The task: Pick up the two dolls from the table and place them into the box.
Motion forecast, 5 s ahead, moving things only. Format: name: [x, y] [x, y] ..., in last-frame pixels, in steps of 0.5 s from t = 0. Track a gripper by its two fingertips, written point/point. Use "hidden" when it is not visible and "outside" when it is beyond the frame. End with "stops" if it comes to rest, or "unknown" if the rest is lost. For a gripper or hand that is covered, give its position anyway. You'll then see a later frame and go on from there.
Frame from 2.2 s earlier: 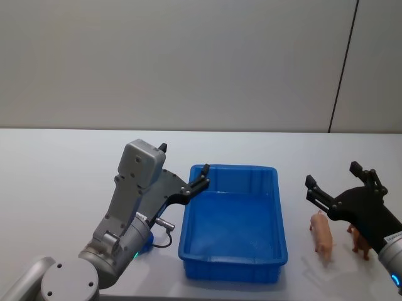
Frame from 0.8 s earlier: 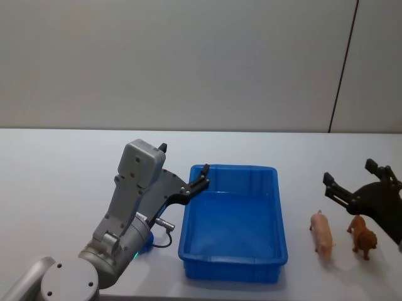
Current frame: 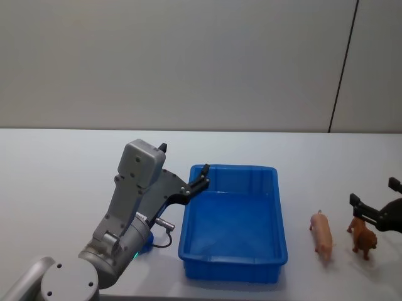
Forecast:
brown toy lion: [362, 236] [362, 236] [362, 236] [362, 236] [361, 233] [359, 217] [349, 179] [307, 168] [263, 178] [235, 209] [219, 213]
robot's right gripper: [351, 200]/[388, 184] [358, 220]/[393, 202] [352, 238]/[384, 219] [345, 245]/[377, 225] [348, 245]/[369, 232] [351, 231]/[365, 223] [343, 190]/[358, 182] [297, 165]/[312, 156] [257, 182]/[270, 172] [241, 195]/[268, 175] [263, 188]/[294, 167]

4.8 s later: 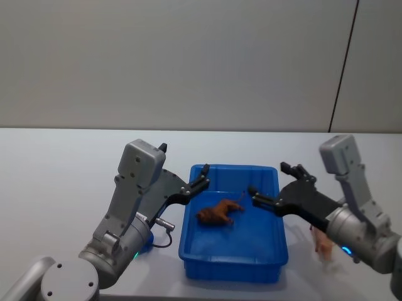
pink toy pig: [322, 235] [322, 235] [322, 235] [322, 235] [322, 234] [325, 228] [327, 223] [322, 182] [289, 168] [260, 198] [253, 234]
robot's right gripper: [250, 190]/[280, 168] [281, 191]/[313, 171] [304, 216]/[336, 196] [312, 239]/[344, 219] [311, 249]/[342, 230] [314, 248]/[334, 237] [322, 234]/[334, 228] [318, 192]/[330, 187] [283, 179]/[295, 172] [250, 197]/[261, 189] [238, 206]/[261, 187]

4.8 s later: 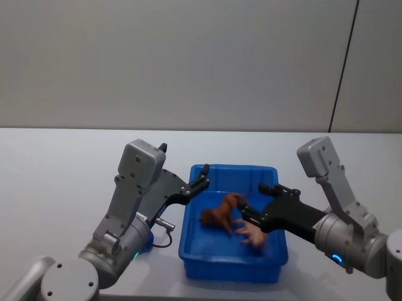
small round blue toy: [141, 240] [141, 240] [141, 240] [141, 240] [141, 240] [141, 240] [141, 240] [141, 240] [141, 240] [144, 240] [146, 230]
robot's left gripper: [163, 145]/[203, 165] [163, 145]/[203, 165] [163, 145]/[203, 165] [158, 148]/[198, 168] [132, 169]/[173, 188] [118, 199]/[156, 218] [114, 217]/[149, 235] [113, 218]/[146, 235] [125, 218]/[155, 235] [144, 225]/[160, 236] [148, 220]/[160, 229]
robot's right gripper: [240, 205]/[258, 191] [248, 199]/[278, 178] [276, 192]/[307, 173] [286, 192]/[317, 173] [289, 191]/[320, 173] stops

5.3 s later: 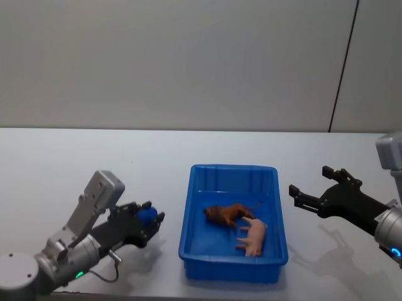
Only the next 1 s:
small round blue toy: [145, 218] [166, 189] [205, 216]
robot's left gripper: [148, 203]/[158, 212] [170, 177]/[178, 185] [200, 165]/[213, 180]

